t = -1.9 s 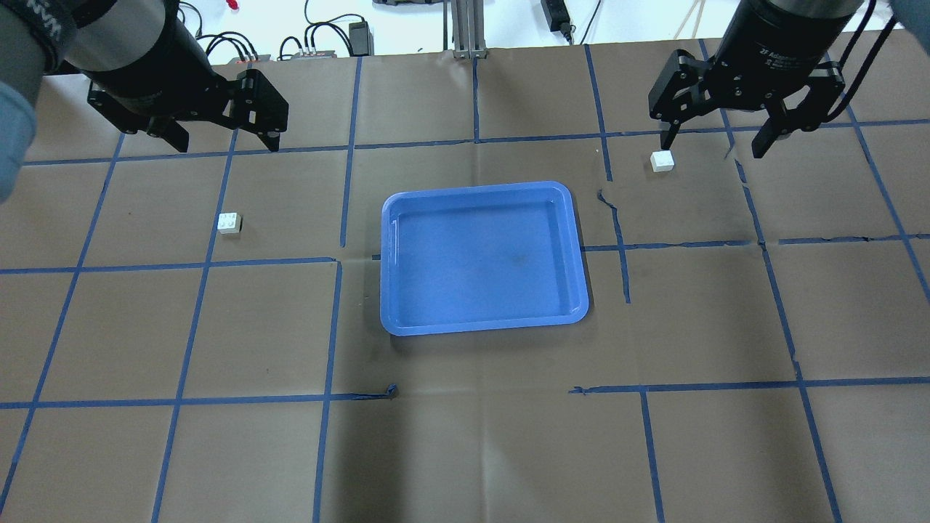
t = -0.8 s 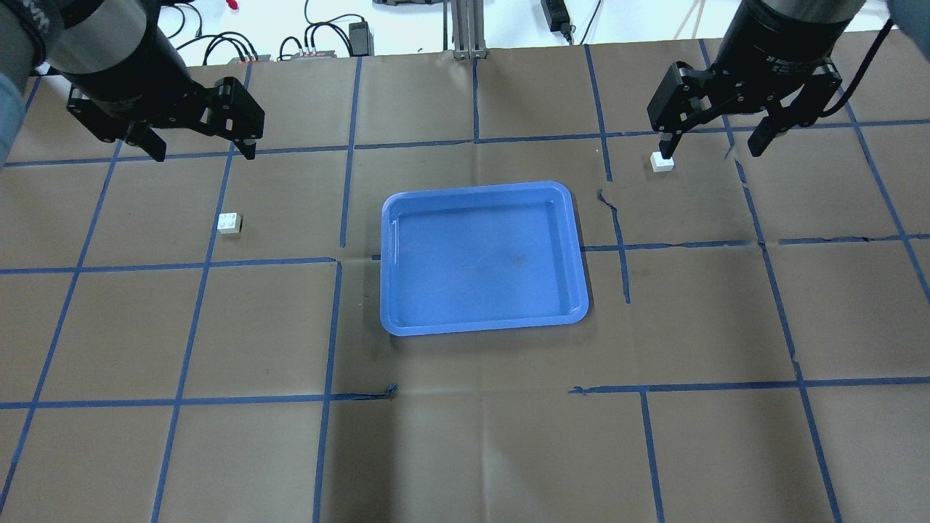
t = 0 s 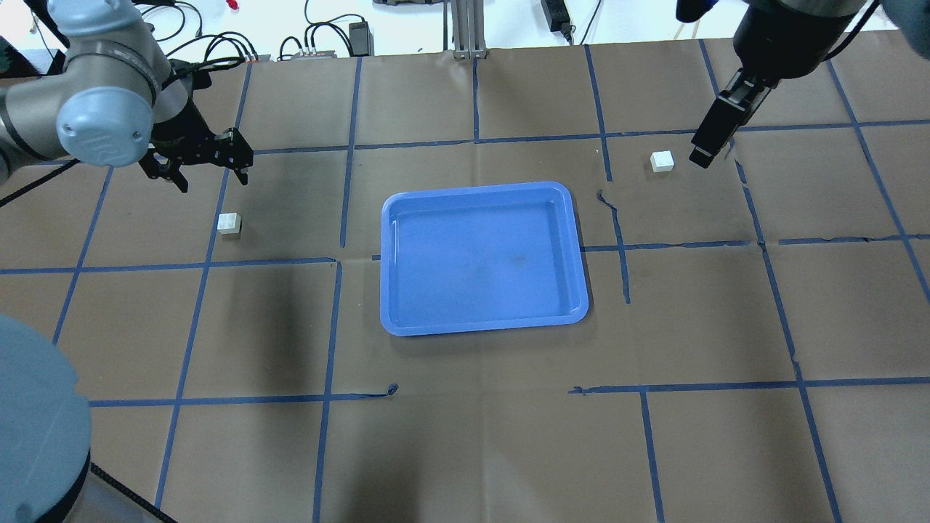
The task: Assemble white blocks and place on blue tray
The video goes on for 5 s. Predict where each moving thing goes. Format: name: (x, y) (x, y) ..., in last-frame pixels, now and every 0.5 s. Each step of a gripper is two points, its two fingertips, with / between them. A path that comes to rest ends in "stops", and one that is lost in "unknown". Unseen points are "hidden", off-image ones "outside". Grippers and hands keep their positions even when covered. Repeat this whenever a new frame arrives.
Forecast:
white block: (228, 224) (228, 224) (228, 224) (228, 224) (246, 217) (275, 206) (385, 212) (464, 247) (469, 254) stops
white block: (661, 161) (661, 161) (661, 161) (661, 161) (661, 161) (661, 161) (661, 161) (662, 161) (667, 151) (675, 136) (676, 144)
robot's left gripper: (192, 191)/(246, 184) (210, 202)/(259, 199) (214, 212)/(260, 209) (215, 222)/(254, 219) (226, 221)/(244, 220) (265, 208)/(283, 208) (384, 213)/(404, 212) (461, 251)/(481, 250) (466, 255)/(482, 266) (472, 237)/(476, 254) (471, 250)/(473, 268)
robot's right gripper: (702, 160)/(737, 114) (763, 139)/(757, 86) (756, 105)/(740, 57) (705, 122)/(690, 79) (680, 155)/(664, 116) (676, 177)/(661, 140) (676, 180)/(662, 143) (668, 173)/(661, 155) (670, 162)/(665, 148) (680, 141)/(676, 125) (680, 155)/(677, 138)

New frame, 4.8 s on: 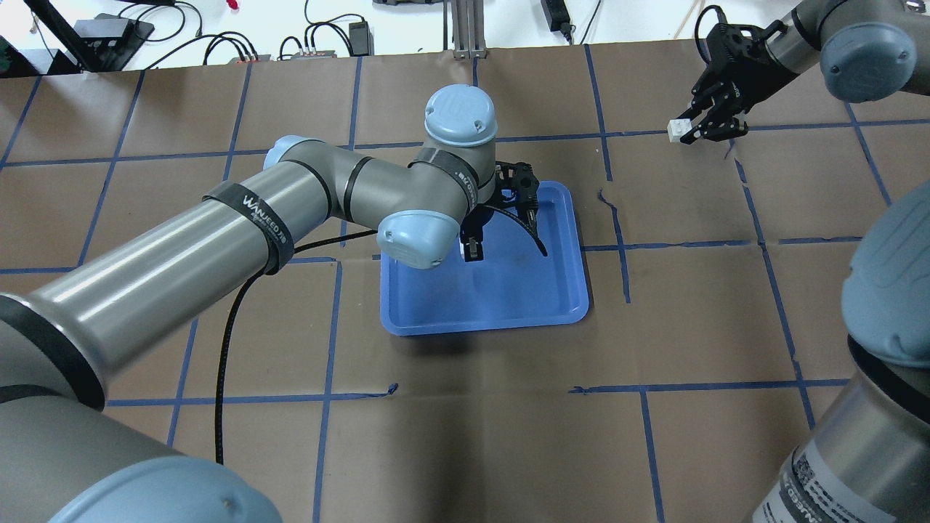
white block: (679, 131) (674, 157) (670, 176) (646, 186) (609, 193) (568, 206) (521, 237) (501, 256) (492, 261) stops
robot's left gripper: (473, 241)/(475, 259) (470, 257)/(471, 275) (471, 260)/(473, 280) (472, 237)/(476, 281) (453, 203)/(462, 255) (364, 200)/(399, 253) (283, 200)/(348, 238) (221, 210)/(303, 222) (180, 198)/(266, 196) (171, 190)/(258, 187) (166, 189)/(253, 186)
robot's right gripper: (682, 143)/(679, 126) (677, 170)/(674, 152) (672, 191)/(670, 171) (665, 194)/(664, 175) (638, 194)/(637, 176) (566, 219)/(567, 200) (521, 250)/(519, 231) (503, 267)/(501, 249) (495, 272)/(493, 254) stops

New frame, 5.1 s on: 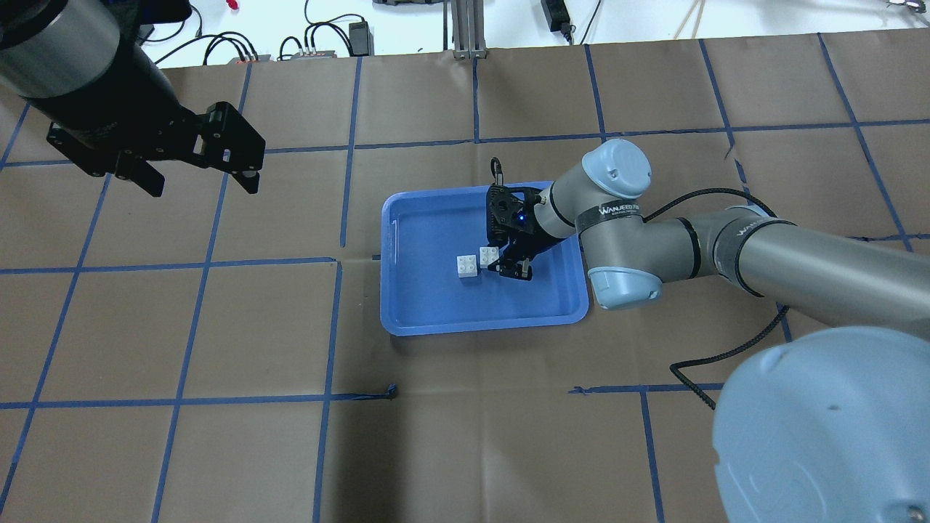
robot's left gripper: (165, 189)/(252, 186) (160, 189)/(248, 185) (158, 188)/(246, 184) (159, 186)/(247, 181) (161, 183)/(249, 178) (160, 183)/(248, 179) (157, 185)/(245, 181) (155, 181)/(244, 176) (166, 175)/(252, 173) (179, 165)/(262, 162) (191, 168)/(272, 163)

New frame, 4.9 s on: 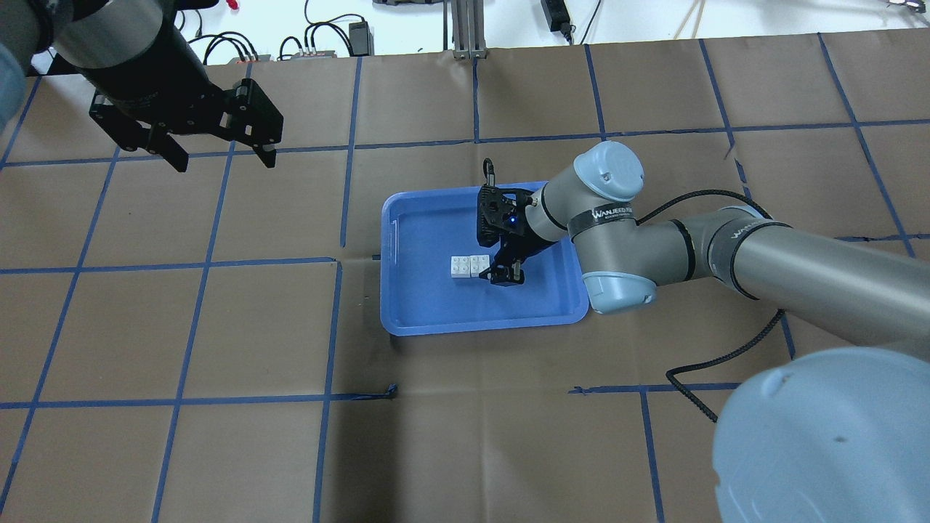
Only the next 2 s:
robot's right gripper: (483, 275)/(484, 245) (502, 261)/(507, 213) (549, 236)/(568, 192) (592, 202)/(638, 170) (642, 163)/(711, 154)

